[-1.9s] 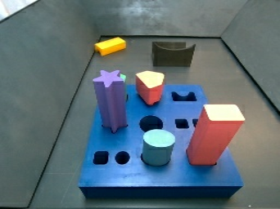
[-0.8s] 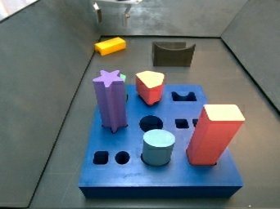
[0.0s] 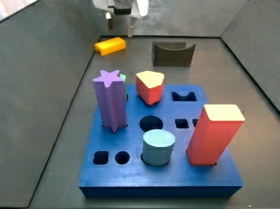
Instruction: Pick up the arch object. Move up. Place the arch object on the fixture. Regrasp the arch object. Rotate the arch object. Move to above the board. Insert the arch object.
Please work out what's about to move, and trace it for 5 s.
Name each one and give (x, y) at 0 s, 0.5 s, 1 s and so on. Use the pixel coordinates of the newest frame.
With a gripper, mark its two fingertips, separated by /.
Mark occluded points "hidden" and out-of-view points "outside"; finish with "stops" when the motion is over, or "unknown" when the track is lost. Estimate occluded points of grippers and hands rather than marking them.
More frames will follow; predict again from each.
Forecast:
yellow arch block: (110, 46) (110, 46) (110, 46) (110, 46) (110, 46) (110, 46) (110, 43) (110, 36) (110, 30) (110, 24) (109, 19)
gripper: (130, 36)/(113, 31) (134, 43)/(119, 36) (127, 48)/(113, 41) (124, 53)/(111, 45) (119, 51)/(113, 47) (118, 51)/(112, 47) (118, 49)/(112, 46) (118, 40)/(112, 37) (118, 34)/(112, 32) (118, 28)/(112, 26) (118, 23)/(112, 21)

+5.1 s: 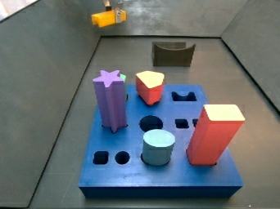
yellow arch block: (109, 18) (108, 10) (105, 2) (111, 0) (115, 0) hidden hidden (161, 0) (168, 0) (173, 3) (174, 15)
gripper: (118, 22)/(112, 20) (117, 14)/(111, 12) (116, 3)/(109, 2) outside outside outside outside (167, 2)/(154, 2) (175, 2)/(162, 2) (181, 3)/(168, 3) (179, 25)/(167, 25)

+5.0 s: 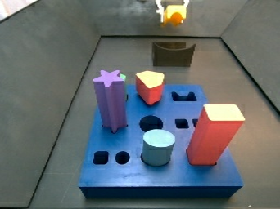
yellow arch block: (174, 15) (174, 34) (173, 45) stops
gripper: (179, 25)/(167, 25) (177, 44)/(166, 44) (185, 49)/(161, 48) (189, 33)/(163, 32) (192, 19)/(165, 17) (199, 1)/outside (200, 3)/outside (199, 2)/outside outside outside outside

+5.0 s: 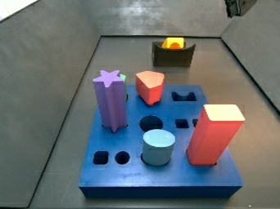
yellow arch block: (173, 45) (173, 45) (173, 45) (171, 44) (164, 36) (150, 14) (133, 0) hidden (118, 0) (116, 0) (114, 0)
gripper: outside (190, 13)/(161, 11) (185, 34)/(159, 33) (185, 46)/(160, 47) (172, 37)/(161, 37) (158, 15)/(146, 15) outside outside outside outside outside

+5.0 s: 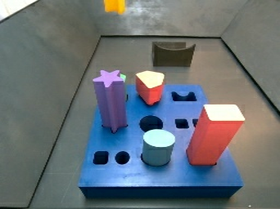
yellow arch block: (114, 0) (112, 0) (111, 0) (110, 0) (109, 0) (109, 4) (110, 21) (112, 35) (113, 44) (113, 47) (113, 47)
gripper: outside outside outside outside outside outside (112, 19)/(113, 14) (113, 35)/(115, 30) (115, 46)/(116, 41) (114, 50)/(116, 38) (114, 50)/(116, 38)

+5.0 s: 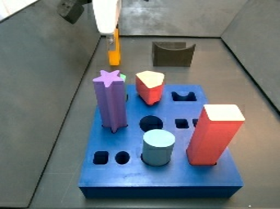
gripper: (114, 50)/(116, 38) (114, 50)/(116, 38) (114, 45)/(116, 33) (112, 27)/(114, 16) (117, 27)/(109, 17) (121, 26)/(105, 17) (125, 24)/(101, 19) (127, 22)/(99, 20) (126, 24)/(98, 24) (127, 38)/(100, 38) (120, 46)/(109, 46)

